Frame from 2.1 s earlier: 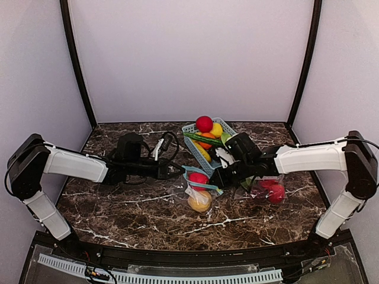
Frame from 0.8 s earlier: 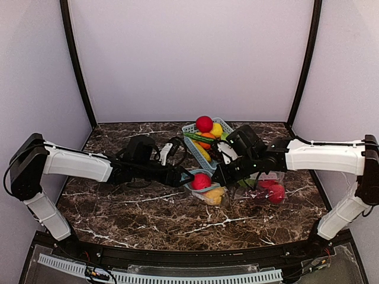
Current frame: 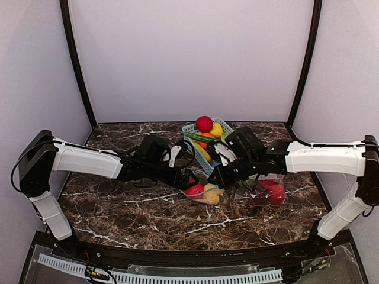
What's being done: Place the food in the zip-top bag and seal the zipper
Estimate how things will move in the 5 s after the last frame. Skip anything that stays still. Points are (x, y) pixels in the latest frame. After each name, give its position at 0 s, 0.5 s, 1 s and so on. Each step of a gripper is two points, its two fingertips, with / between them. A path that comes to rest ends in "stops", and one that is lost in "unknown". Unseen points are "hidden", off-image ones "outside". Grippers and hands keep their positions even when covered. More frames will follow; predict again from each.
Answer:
clear zip-top bag with blue zipper: (204, 191) (203, 191) (203, 190) (202, 190) (201, 191) (202, 191) (203, 190) (203, 188) (187, 182) (174, 175) (171, 173)
small red fruit: (193, 190) (193, 195) (192, 193) (192, 191) (192, 190) (193, 189) (193, 188) (193, 186) (178, 183) (165, 173) (162, 171)
round yellow potato: (211, 194) (212, 195) (212, 194) (211, 194) (212, 195) (213, 196) (212, 195) (211, 192) (196, 188) (181, 181) (177, 180)
robot's left gripper: (181, 176)/(198, 182) (177, 178)/(195, 185) (176, 171)/(192, 177) (175, 183)/(183, 185) (181, 186)/(182, 186) (184, 186)/(184, 186) (184, 186)/(184, 186) (184, 185)/(184, 186) (166, 174)/(167, 174) (158, 165)/(158, 165) (156, 164)/(156, 164)
robot's right gripper: (209, 181)/(209, 181) (208, 181)/(208, 181) (210, 180)/(210, 180) (210, 180)/(210, 180) (202, 182)/(214, 177) (193, 190)/(211, 181) (193, 188)/(213, 179) (194, 185)/(214, 177) (198, 154)/(220, 147) (221, 158)/(242, 154) (215, 144)/(235, 141)

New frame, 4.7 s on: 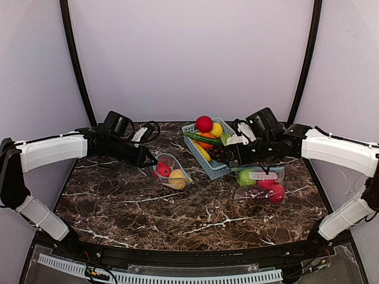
yellow corn cob: (201, 151) (201, 151) (201, 151) (202, 152) (203, 152) (203, 152) (205, 149) (209, 144) (195, 148) (173, 155) (166, 162)
robot's right gripper: (222, 159)/(242, 155) (213, 135)/(229, 132) (208, 133)/(218, 130) (204, 143)/(217, 139) (202, 155)/(210, 152) (200, 155)/(212, 151) (202, 157)/(208, 155) (210, 141)/(216, 139) (202, 151)/(208, 148) (169, 162)/(174, 157) (166, 167)/(171, 162)

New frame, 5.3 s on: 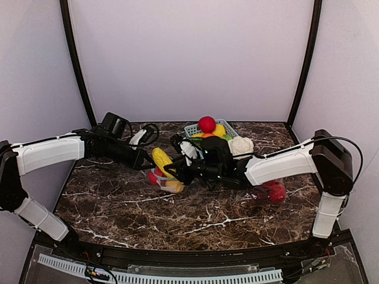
clear zip-top bag with blue zipper: (166, 177) (167, 176) (168, 175) (168, 175) (168, 174) (168, 174) (168, 176) (172, 187) (177, 206) (182, 209) (184, 212)
small red fruit: (156, 176) (156, 173) (156, 174) (156, 173) (156, 173) (156, 173) (158, 176) (164, 191) (169, 213) (172, 215) (174, 219)
round yellow potato: (174, 184) (174, 183) (175, 182) (175, 182) (173, 182) (173, 182) (174, 184) (180, 196) (187, 216) (191, 219) (193, 221)
yellow corn cob: (165, 163) (169, 171) (170, 168) (170, 170) (169, 170) (169, 170) (169, 172) (170, 181) (175, 199) (180, 202) (180, 205)
robot's left gripper: (155, 166)/(155, 166) (155, 164)/(155, 164) (155, 163)/(155, 163) (155, 163)/(155, 163) (155, 163)/(155, 163) (154, 163)/(154, 163) (154, 163)/(154, 163) (142, 158)/(153, 163) (162, 170)/(165, 190) (177, 188)/(177, 203) (180, 194)/(180, 203)
robot's right gripper: (165, 168)/(170, 164) (172, 177)/(176, 171) (173, 174)/(178, 168) (173, 177)/(180, 168) (175, 172)/(188, 158) (185, 185)/(192, 176) (187, 183)/(189, 180) (187, 186)/(188, 185) (193, 205)/(193, 204) (196, 206)/(196, 205) (197, 206)/(197, 205)

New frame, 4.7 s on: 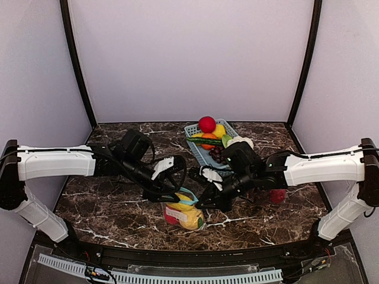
clear zip-top bag with blue zipper: (182, 209) (185, 214) stops
small red fruit: (172, 215) (175, 223) (175, 224) (177, 226) stops
round yellow potato: (191, 220) (195, 222) (196, 224) (199, 223) stops
yellow corn cob: (180, 202) (181, 207) stops
robot's left gripper: (179, 190)/(179, 201) (182, 198)/(181, 206) (183, 201)/(183, 207) (184, 207)/(184, 207) (184, 207)/(184, 207) (184, 207)/(184, 207) (184, 207)/(184, 207) (184, 201)/(184, 209) (203, 184)/(203, 195) (206, 193)/(206, 201) (207, 196)/(208, 203)
robot's right gripper: (197, 206)/(197, 206) (199, 207)/(199, 206) (201, 207)/(201, 206) (206, 203)/(210, 193) (216, 200)/(219, 194) (212, 202)/(214, 198) (211, 202)/(211, 200) stops

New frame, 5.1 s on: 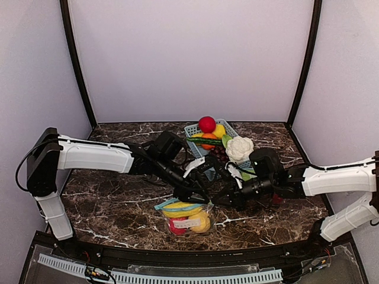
clear zip-top bag with blue zipper: (186, 216) (187, 213) (187, 212) (187, 212) (181, 212) (176, 212) stops
small red fruit: (178, 225) (180, 222) (179, 221) (179, 221) (173, 221) (167, 221) stops
round yellow potato: (200, 222) (202, 218) (201, 217) (200, 217) (194, 218) (189, 218) stops
yellow corn cob: (182, 209) (182, 207) (181, 207) (180, 206) (175, 206) (170, 206) stops
robot's left gripper: (208, 195)/(208, 203) (209, 194)/(210, 201) (209, 196)/(209, 198) (208, 197)/(208, 197) (202, 197)/(202, 198) (198, 200)/(198, 200) stops
robot's right gripper: (213, 201)/(213, 201) (213, 195)/(213, 195) (212, 196)/(212, 195) (213, 195)/(213, 195) (220, 196)/(220, 196) (213, 198)/(216, 190) (205, 203)/(209, 194) (202, 200)/(203, 197) (204, 197)/(204, 197) (201, 203)/(203, 195) (199, 204)/(201, 197)

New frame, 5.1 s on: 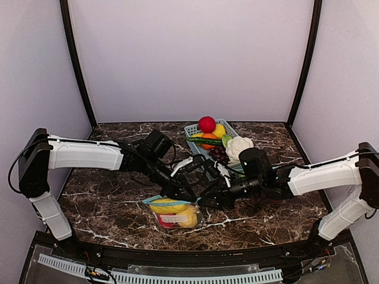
clear zip-top bag with blue zipper: (175, 212) (178, 209) (179, 208) (179, 208) (183, 206) (185, 205) (188, 205) (188, 208) (186, 213) (185, 218) (184, 221)
small red fruit: (166, 220) (172, 218) (174, 217) (174, 217) (177, 214) (180, 212) (182, 213) (182, 217) (179, 222) (176, 227) (175, 230)
round yellow potato: (187, 218) (191, 214) (192, 214) (192, 214) (196, 212) (199, 209) (202, 209) (202, 212) (200, 218) (199, 224) (198, 228)
yellow corn cob: (169, 206) (171, 204) (172, 203) (172, 203) (176, 200) (178, 199) (179, 200) (179, 202) (178, 207) (176, 212) (175, 215)
robot's left gripper: (196, 200)/(196, 201) (196, 195)/(196, 195) (196, 195)/(196, 195) (196, 195)/(196, 195) (196, 191)/(196, 192) (196, 191)/(196, 192) (196, 190)/(196, 191) (195, 191)/(195, 192) (196, 193)/(196, 194) (195, 207)/(195, 208) (195, 207)/(195, 208)
robot's right gripper: (198, 204)/(201, 196) (204, 205)/(208, 194) (201, 200)/(203, 192) (198, 196)/(198, 196) (202, 194)/(202, 194) (208, 192)/(208, 192) (212, 192)/(212, 192) (214, 192)/(214, 192) (214, 194)/(214, 194) (205, 207)/(207, 199) (200, 209)/(201, 205)

